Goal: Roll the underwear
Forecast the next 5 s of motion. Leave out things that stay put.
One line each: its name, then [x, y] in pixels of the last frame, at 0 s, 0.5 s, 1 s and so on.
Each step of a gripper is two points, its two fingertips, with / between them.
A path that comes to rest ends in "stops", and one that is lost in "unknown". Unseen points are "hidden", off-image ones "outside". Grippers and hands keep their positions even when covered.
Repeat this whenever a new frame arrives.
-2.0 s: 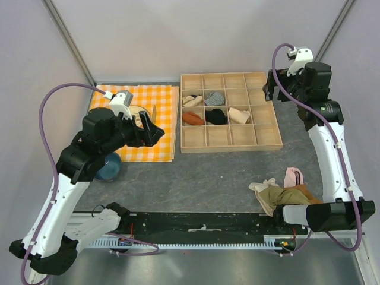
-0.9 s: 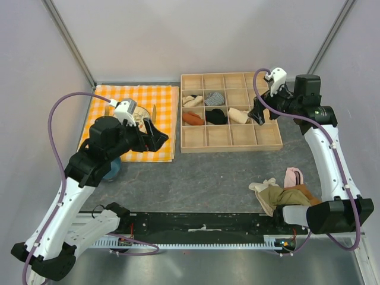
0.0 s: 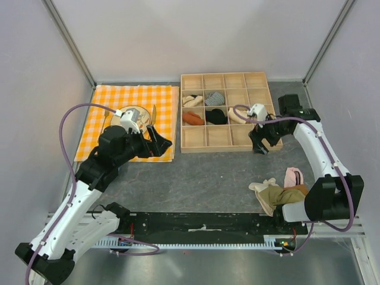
olive green underwear with cream waistband: [278, 195] [278, 195] [278, 195] [278, 195] [253, 174] [215, 157] [213, 169] [220, 179] stops
robot's left gripper: [154, 142]/[170, 142] [160, 153]/[175, 152] [157, 165]/[171, 166] [156, 175]/[169, 174] [158, 174]/[170, 173] [160, 170]/[171, 171] [158, 167]/[169, 170] [165, 176]/[175, 176] [170, 178]/[179, 177] [170, 179]/[180, 178] [182, 177]/[191, 178]
robot's right gripper: [253, 151]/[262, 138] [255, 190]/[255, 176] [248, 187]/[250, 177] [253, 186]/[253, 181] [244, 169]/[244, 169] [220, 134]/[220, 134] [218, 153]/[218, 153] [223, 159]/[225, 153] [218, 185]/[218, 177] [214, 187]/[211, 179] [213, 181]/[213, 181]

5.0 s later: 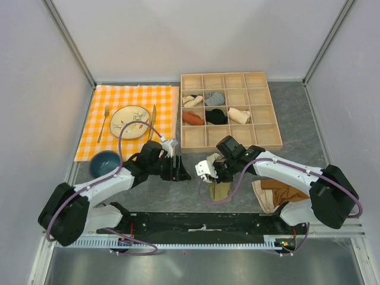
olive green underwear with cream waistband: [220, 180] [220, 180] [220, 180] [215, 177] [205, 177] [197, 180] [194, 180] [194, 173] [194, 166] stops
robot's left gripper: [181, 177]/[190, 178] [199, 171]/[207, 174] [207, 174]/[209, 175] [200, 169]/[200, 169] [168, 185]/[168, 185] [154, 187]/[154, 187] [150, 179]/[150, 179] [160, 156]/[160, 156] [161, 140]/[166, 139] [155, 124]/[161, 123] [152, 165]/[158, 162]
robot's right gripper: [213, 181]/[213, 181] [218, 175]/[218, 175] [221, 176]/[221, 176] [225, 163]/[225, 163] [228, 149]/[228, 149] [239, 155]/[239, 155] [242, 158]/[242, 158] [232, 148]/[232, 148] [227, 139]/[229, 136] [220, 149]/[220, 141] [215, 192]/[210, 183]

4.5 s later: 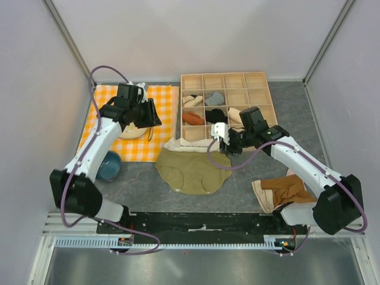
olive green underwear with cream waistband: [194, 166] [194, 166] [194, 166] [194, 166] [192, 172] [192, 173] [192, 173] [192, 173] [193, 174] [194, 175] [196, 179]
robot's left gripper: [154, 125]/[161, 124] [152, 166]/[158, 164] [152, 168]/[158, 166] [151, 172]/[158, 169] [153, 181]/[159, 177] [154, 181]/[160, 177] [155, 178]/[161, 174] [155, 178]/[162, 174] [161, 178]/[161, 178] [159, 179]/[159, 179] [159, 183]/[159, 183]
robot's right gripper: [220, 152]/[220, 144] [215, 193]/[209, 184] [205, 198]/[200, 190] [202, 194]/[202, 194] [194, 212]/[194, 212] [195, 196]/[193, 190] [219, 175]/[221, 170] [220, 171]/[223, 167] [224, 172]/[224, 172] [228, 175]/[228, 175] [231, 180]/[231, 180]

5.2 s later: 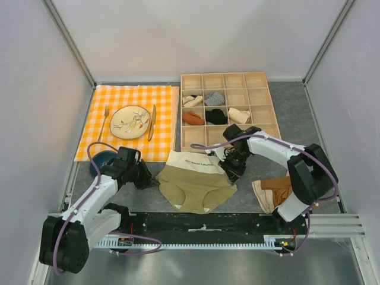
robot's left gripper: [159, 183]/[159, 183] [156, 181]/[159, 179] [157, 169]/[162, 166] [159, 167]/[165, 165] [152, 163]/[161, 160] [153, 178]/[160, 174] [151, 182]/[158, 177] [151, 184]/[159, 179] [153, 182]/[159, 178] [157, 180]/[157, 180] [154, 178]/[154, 178]
robot's right gripper: [231, 183]/[231, 183] [228, 176]/[231, 171] [218, 167]/[218, 165] [218, 165]/[218, 163] [196, 152]/[189, 142] [177, 157]/[170, 151] [172, 158]/[167, 153] [172, 156]/[170, 154] [171, 156]/[171, 155] [170, 155]/[170, 155] [167, 151]/[167, 151]

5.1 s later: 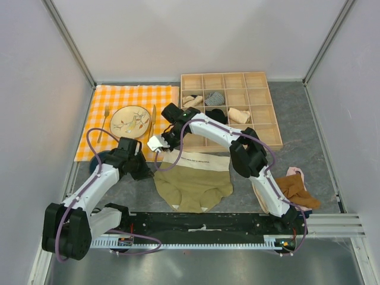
olive green underwear with cream waistband: [194, 180] [188, 177] [190, 177] [191, 176] [194, 177] [199, 179] [202, 180] [205, 180] stops
robot's left gripper: [153, 175]/[153, 175] [150, 171]/[150, 171] [153, 165]/[153, 165] [158, 166]/[158, 166] [166, 169]/[166, 169] [184, 176]/[184, 176] [203, 179]/[203, 179] [214, 182]/[214, 182] [218, 184]/[218, 184] [218, 185]/[224, 183] [216, 175]/[220, 174]
robot's right gripper: [167, 150]/[167, 150] [168, 140]/[168, 140] [172, 139]/[172, 139] [177, 138]/[177, 138] [189, 142]/[189, 142] [202, 145]/[202, 145] [214, 148]/[214, 148] [222, 152]/[222, 152] [227, 155]/[227, 155] [234, 160]/[232, 156] [230, 166]/[229, 164]

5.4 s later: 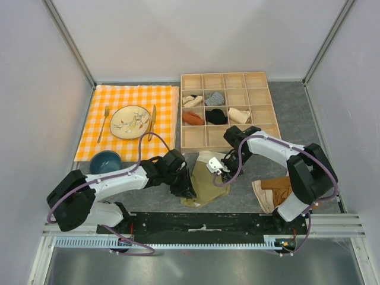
olive green underwear with cream waistband: [207, 180] [207, 180] [207, 180] [207, 180] [207, 180] [207, 180] [206, 181] [202, 182] [198, 182] [196, 181] [194, 180]
robot's left gripper: [193, 196]/[196, 196] [191, 202]/[194, 201] [189, 191]/[193, 190] [188, 199]/[188, 198] [186, 204]/[189, 203] [181, 190]/[187, 188] [180, 194]/[188, 193] [180, 200]/[180, 200] [168, 193]/[168, 193] [162, 183]/[162, 183] [158, 163]/[164, 162]
robot's right gripper: [224, 183]/[223, 182] [226, 182]/[226, 181] [228, 182]/[228, 181] [228, 182]/[228, 181] [225, 177]/[224, 176] [216, 170]/[214, 167] [211, 165]/[211, 163] [210, 166]/[209, 164] [210, 165]/[209, 164] [213, 169]/[213, 168] [215, 170]/[212, 163]

